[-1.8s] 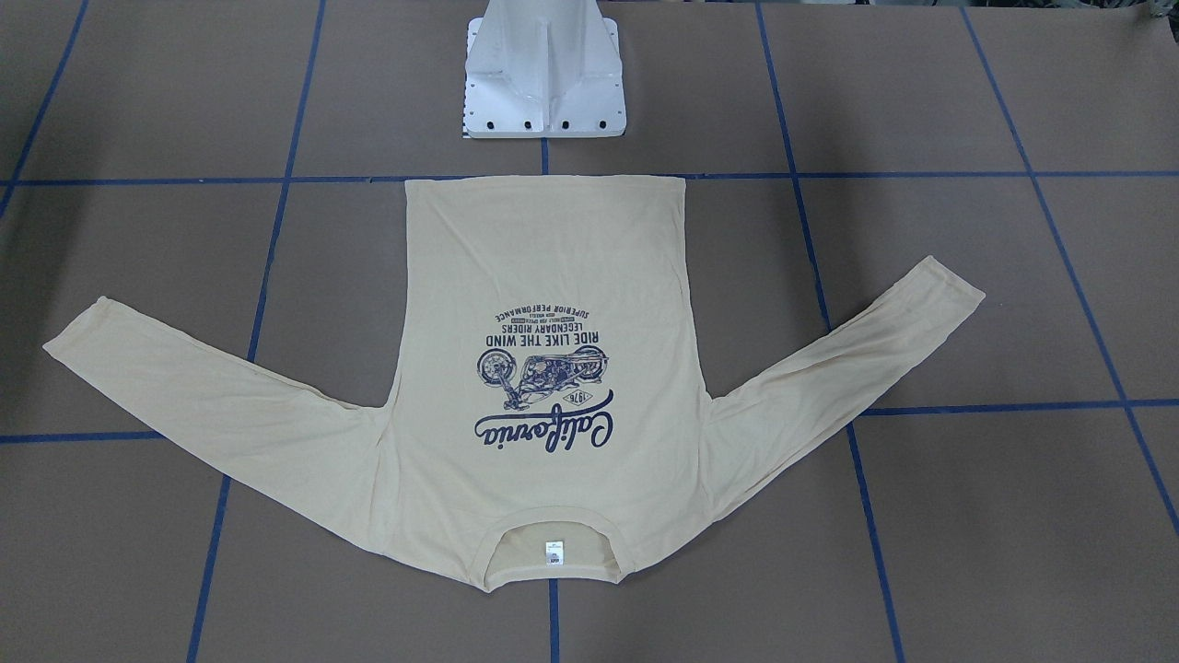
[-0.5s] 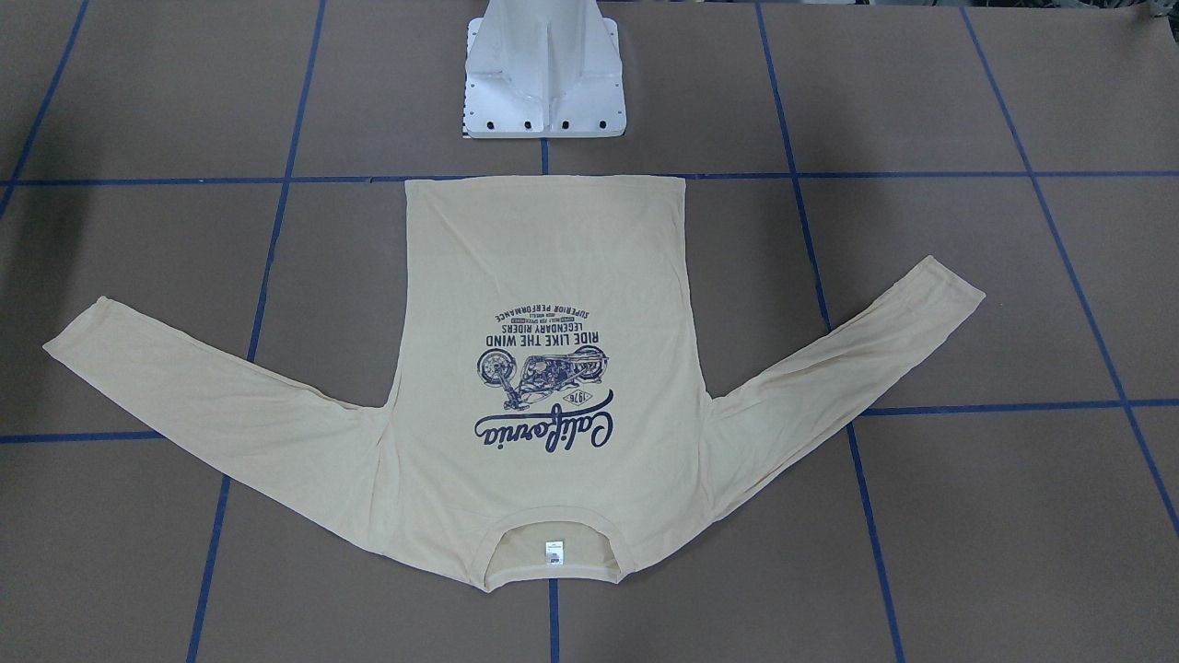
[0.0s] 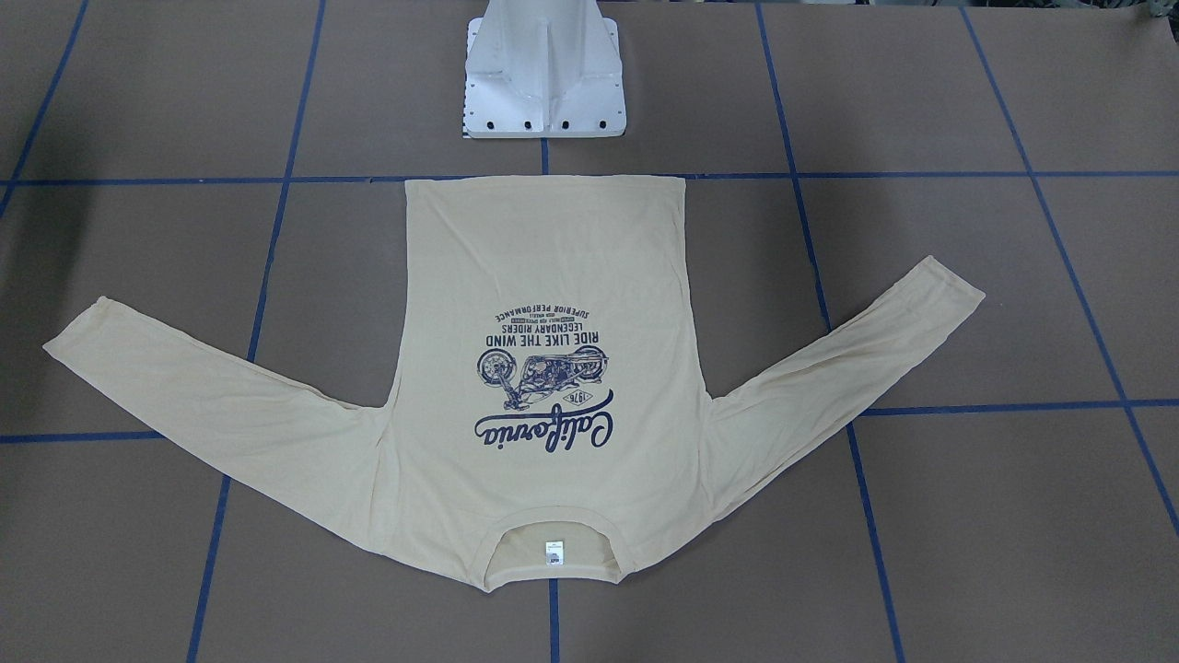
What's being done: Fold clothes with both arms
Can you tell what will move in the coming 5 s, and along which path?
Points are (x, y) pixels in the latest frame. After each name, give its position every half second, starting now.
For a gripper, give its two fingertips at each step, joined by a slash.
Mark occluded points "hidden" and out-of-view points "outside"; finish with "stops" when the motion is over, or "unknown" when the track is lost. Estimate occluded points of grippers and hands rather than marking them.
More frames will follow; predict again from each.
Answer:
cream long-sleeve printed shirt: (534, 394) (534, 394) (534, 394) (534, 394) (534, 394) (534, 394) (534, 394) (534, 394) (534, 394) (545, 395) (558, 396)
robot's right gripper: outside outside (61, 304)/outside (80, 304)/(9, 314) (93, 335)/(31, 345) (91, 342)/(34, 351) (81, 342)/(33, 351) (67, 349)/(57, 351) (66, 347)/(64, 347) (82, 342)/(80, 343) (272, 353)/(269, 353)

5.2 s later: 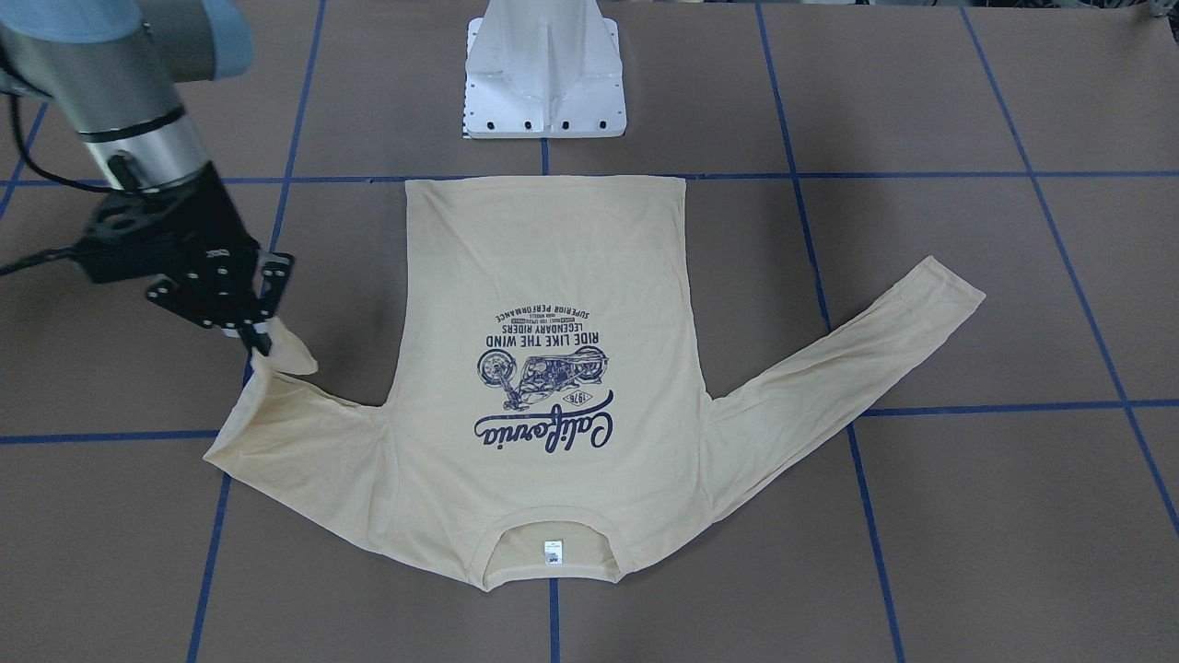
cream long-sleeve printed shirt: (562, 396) (573, 393) (584, 391) stops
robot's left gripper: outside outside outside outside outside outside outside/(1133, 217) (1119, 254)/(1047, 228) (1065, 273)/(999, 255) (1042, 290)/(984, 277) (1013, 309)/(963, 298)
robot's right gripper: (352, 361)/(350, 361) (572, 398)/(570, 398) (693, 390)/(691, 390) (737, 387)/(702, 384) (751, 384)/(671, 376) (644, 416)/(555, 411) (387, 378)/(290, 391) (111, 296)/(8, 323) outside outside outside

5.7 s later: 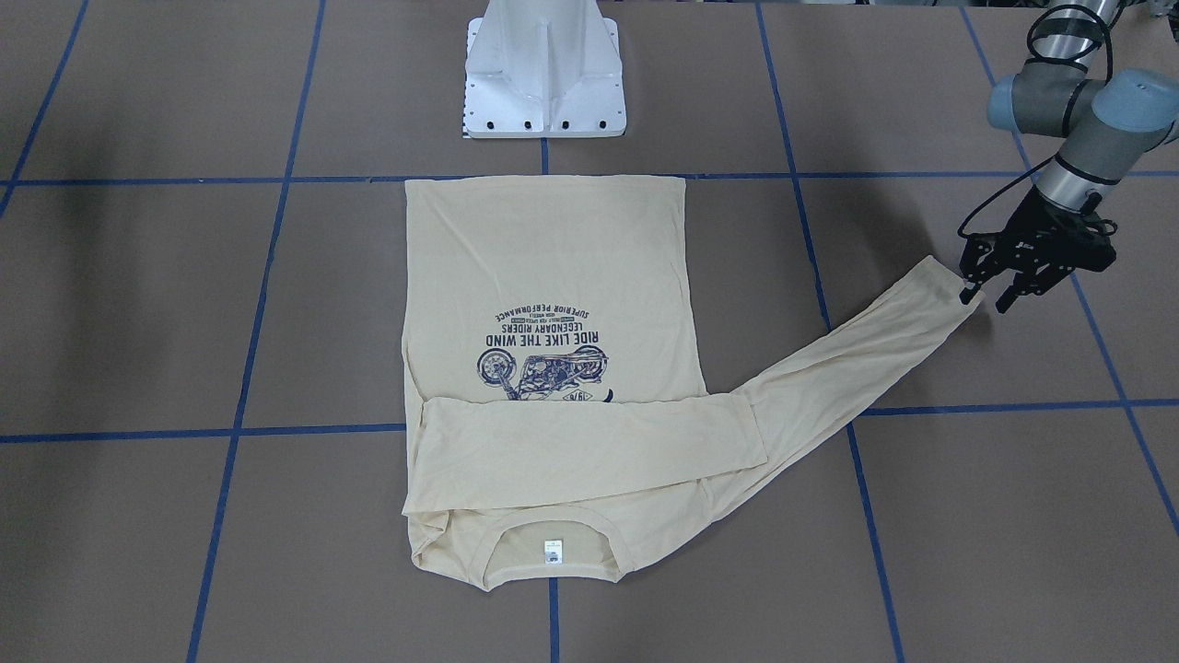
cream long-sleeve printed shirt: (591, 389) (591, 389) (591, 389) (591, 389) (586, 390) (581, 392) (572, 392) (566, 392) stops
robot's left gripper: (993, 309)/(959, 300) (985, 302)/(954, 294) (978, 301)/(960, 296) (966, 293)/(965, 293) (941, 283)/(940, 283) (863, 277)/(862, 276) (754, 252)/(754, 251) (627, 302)/(626, 302) (506, 379)/(505, 379) (449, 410)/(447, 410) (429, 392)/(382, 404)

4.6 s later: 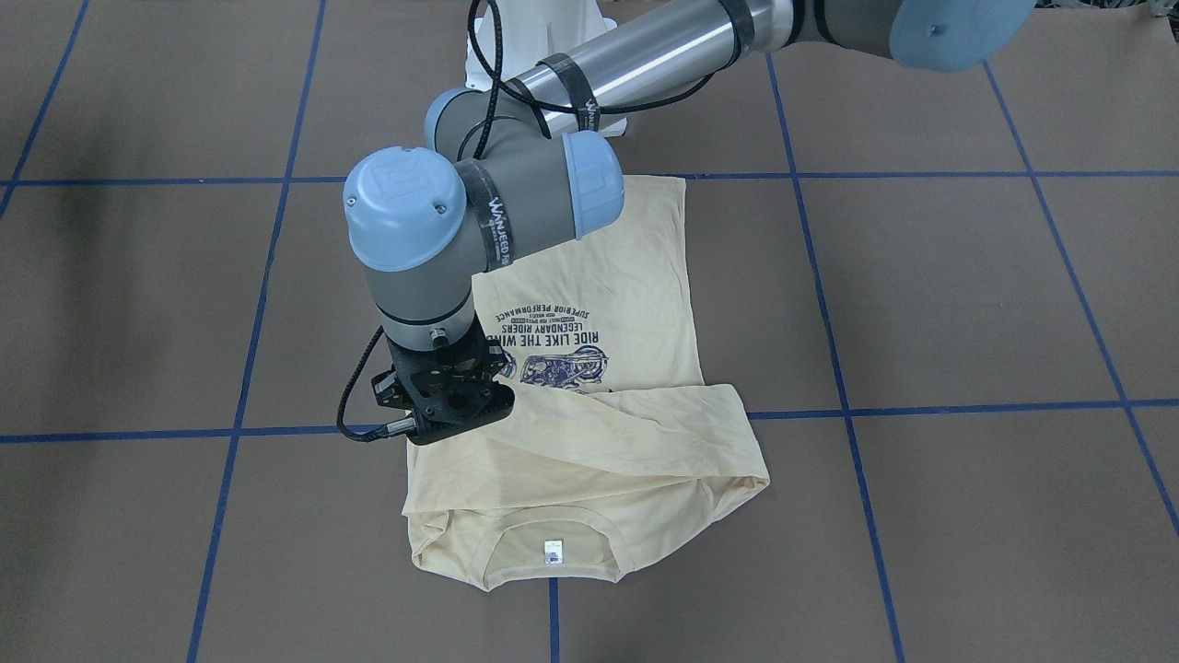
robot's left gripper: (437, 408)/(433, 409) (430, 387)/(372, 399) (515, 355)/(438, 357) (676, 275)/(608, 261) (744, 228)/(681, 213) (716, 189)/(662, 178) (697, 183)/(663, 179) (689, 188)/(665, 185) (681, 187)/(671, 186) (674, 183)/(673, 183) (671, 179)/(670, 179)
robot's right gripper: outside outside outside (186, 220)/(110, 235) (339, 180)/(273, 188) (417, 148)/(353, 149) (425, 144)/(362, 145) (426, 144)/(363, 145) (426, 146)/(363, 146) (428, 153)/(366, 154) (434, 179)/(380, 180)

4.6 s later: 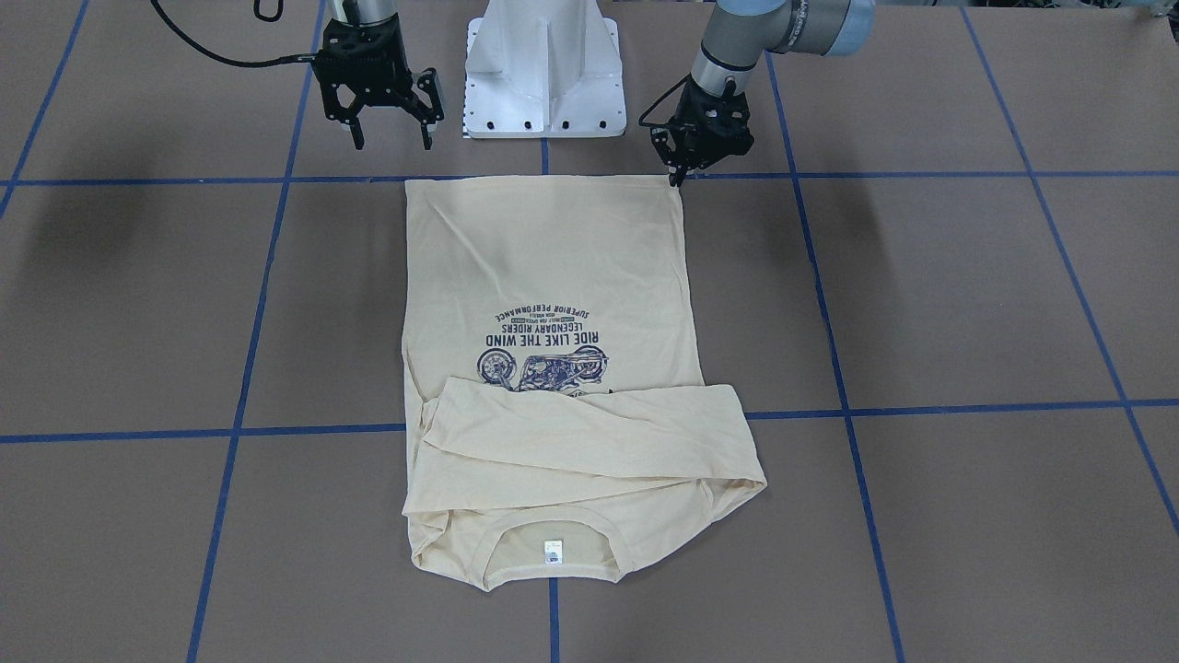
cream long-sleeve printed shirt: (562, 392) (562, 392) (562, 392) (562, 392) (562, 392) (562, 392) (562, 392) (562, 392) (563, 361) (565, 281) (570, 262)
robot's left gripper: (673, 182)/(672, 181) (671, 179)/(670, 179) (671, 179)/(669, 179) (671, 179)/(669, 178) (670, 178)/(669, 178) (670, 178)/(669, 178) (669, 177)/(668, 177) (664, 173)/(663, 172) (658, 122)/(656, 121) (658, 22)/(656, 21) (660, 52)/(658, 51)
robot's right gripper: (431, 160)/(370, 160) (434, 180)/(384, 181) (427, 183)/(397, 183) (427, 185)/(398, 185) (426, 188)/(399, 188) (426, 191)/(401, 191) (423, 195)/(410, 195) (421, 189)/(419, 189) (418, 169)/(416, 169) (411, 63)/(410, 63) (424, 85)/(422, 86)

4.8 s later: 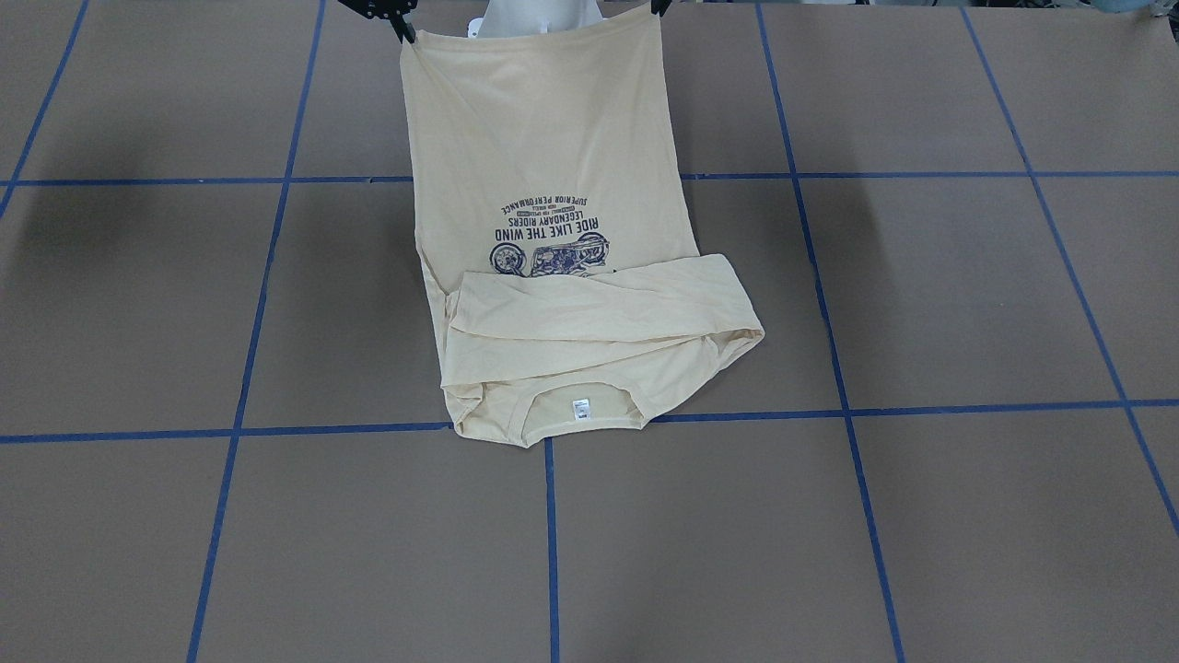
cream long-sleeve printed shirt: (566, 241) (574, 283) (582, 321) stops
robot's left gripper: (657, 14)/(655, 14) (661, 112)/(659, 112) (693, 194)/(692, 194) (733, 246)/(732, 246) (732, 311)/(730, 311) (742, 341)/(733, 342) (772, 304)/(718, 299) (729, 242)/(671, 237) (712, 228)/(658, 225) (699, 230)/(660, 227) (684, 227)/(666, 226)
robot's right gripper: (412, 43)/(410, 44) (452, 151)/(451, 151) (443, 256)/(441, 256) (427, 311)/(425, 311) (438, 346)/(435, 345) (437, 368)/(422, 366) (450, 360)/(379, 357) (445, 357)/(371, 357) stops

